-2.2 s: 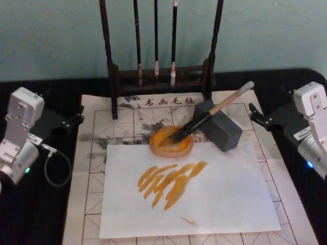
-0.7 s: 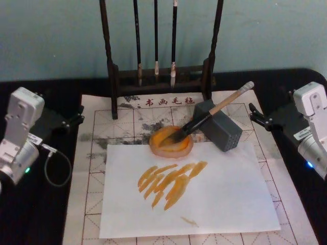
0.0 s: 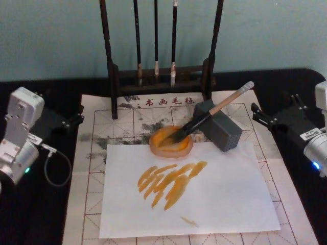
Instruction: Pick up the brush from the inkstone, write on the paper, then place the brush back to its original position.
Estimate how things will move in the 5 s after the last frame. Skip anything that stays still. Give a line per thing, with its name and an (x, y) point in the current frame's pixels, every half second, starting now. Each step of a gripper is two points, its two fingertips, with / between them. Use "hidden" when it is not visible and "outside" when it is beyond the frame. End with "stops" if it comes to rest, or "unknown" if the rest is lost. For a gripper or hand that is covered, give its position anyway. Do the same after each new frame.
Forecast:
robot's right gripper: (254, 104)/(283, 92) (248, 103)/(272, 99) (242, 97)/(258, 101) (231, 89)/(244, 97) (228, 84)/(239, 95) (230, 84)/(241, 96) (231, 84)/(241, 96) (231, 84)/(240, 96) (231, 84)/(240, 96) (232, 85)/(239, 94) (235, 89)/(237, 92)

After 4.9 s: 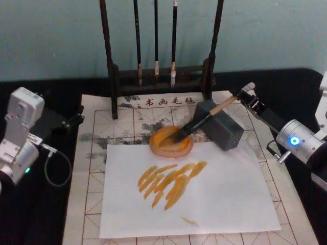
large wooden-handled calligraphy brush: (205, 117) (206, 117) (206, 117) (208, 114) (212, 108) (219, 112) (225, 116) (226, 127) (225, 140) (224, 151) (222, 156)
robot's right gripper: (234, 88)/(237, 92) (235, 89)/(237, 91) (235, 89)/(237, 92) (237, 86)/(239, 89) (244, 80)/(245, 83) (252, 78)/(253, 81) (258, 82)/(258, 84) (256, 90)/(257, 92) (251, 100)/(252, 102) (247, 111)/(248, 112) (243, 114)/(244, 115)

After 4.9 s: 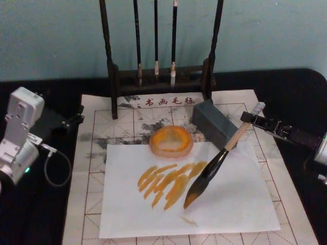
large wooden-handled calligraphy brush: (223, 156) (218, 157) (214, 159) (212, 160) (214, 159) (215, 157) (219, 153) (222, 149) (226, 144) (226, 140) (226, 135)
robot's right gripper: (244, 114)/(245, 115) (240, 115)/(240, 116) (234, 117)/(235, 118) (231, 118)/(232, 119) (232, 118)/(233, 119) (235, 116)/(236, 117) (238, 113)/(240, 114) (242, 109)/(244, 110) (246, 106)/(248, 107) (251, 101)/(252, 102) (252, 94)/(253, 95)

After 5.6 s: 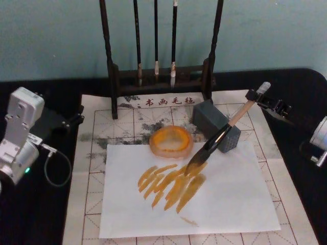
large wooden-handled calligraphy brush: (225, 129) (222, 124) (216, 116) (209, 109) (205, 110) (202, 113) (201, 115) stops
robot's right gripper: (250, 92)/(251, 94) (248, 89)/(249, 91) (242, 80)/(243, 82) (236, 75)/(238, 78) (231, 79)/(233, 82) (227, 83)/(229, 86) (226, 86)/(228, 89) (227, 88)/(229, 91) (227, 88)/(229, 91) (227, 88)/(229, 92) (223, 84)/(231, 94)

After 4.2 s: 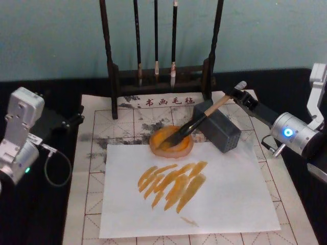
robot's right gripper: (227, 88)/(229, 91) (225, 87)/(230, 92) (223, 83)/(232, 95) (222, 83)/(233, 96) (231, 82)/(245, 92) (242, 95)/(262, 95) (236, 108)/(258, 102) stops

